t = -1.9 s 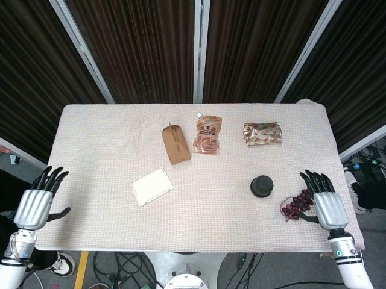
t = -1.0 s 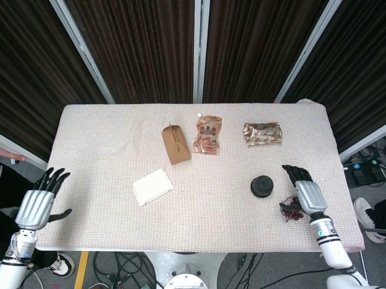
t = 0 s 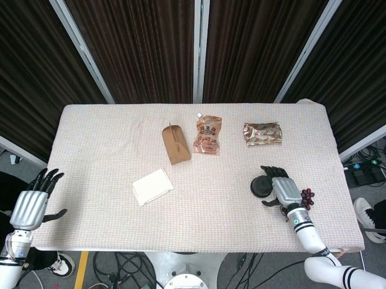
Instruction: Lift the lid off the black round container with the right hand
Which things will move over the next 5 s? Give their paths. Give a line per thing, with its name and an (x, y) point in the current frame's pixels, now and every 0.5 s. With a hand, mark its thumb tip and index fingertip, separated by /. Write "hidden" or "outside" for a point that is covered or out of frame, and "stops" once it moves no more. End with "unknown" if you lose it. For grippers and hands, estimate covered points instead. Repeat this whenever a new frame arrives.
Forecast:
black round container lid: (262, 186) (262, 186) (262, 186) (262, 186) (263, 185) (265, 179) (270, 167) (272, 164) (276, 156) (263, 171) (258, 172)
black round container base with dice: (261, 187) (261, 187) (261, 187) (261, 187) (262, 185) (264, 180) (268, 167) (271, 165) (274, 156) (262, 171) (257, 173)
right robot hand: (262, 202)/(261, 166) (260, 200)/(260, 166) (260, 199)/(259, 165) (259, 198)/(259, 164) (260, 196)/(261, 163) (261, 191)/(262, 165) (264, 180)/(268, 153) (267, 178)/(269, 151) (268, 170)/(275, 140) (259, 183)/(259, 157) (256, 184)/(253, 159)

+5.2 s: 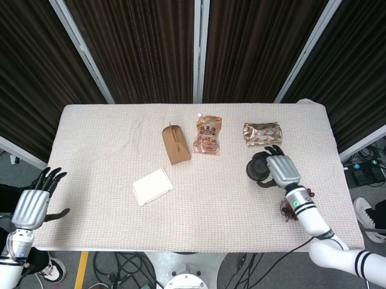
black round container lid: (258, 169) (230, 181) (224, 187) (220, 187) (254, 175) (254, 183) (251, 188) (252, 189) (252, 189) (250, 186) (271, 176)
black round container base with dice: (258, 170) (230, 182) (224, 187) (220, 187) (253, 175) (254, 183) (251, 188) stops
right robot hand: (257, 182)/(253, 157) (232, 194)/(224, 169) (226, 199)/(218, 174) (221, 199)/(213, 175) (254, 187)/(247, 162) (254, 195)/(248, 171) (252, 200)/(244, 170) (252, 201)/(244, 166) (253, 200)/(244, 165) (249, 197)/(243, 163) (270, 187)/(268, 153)

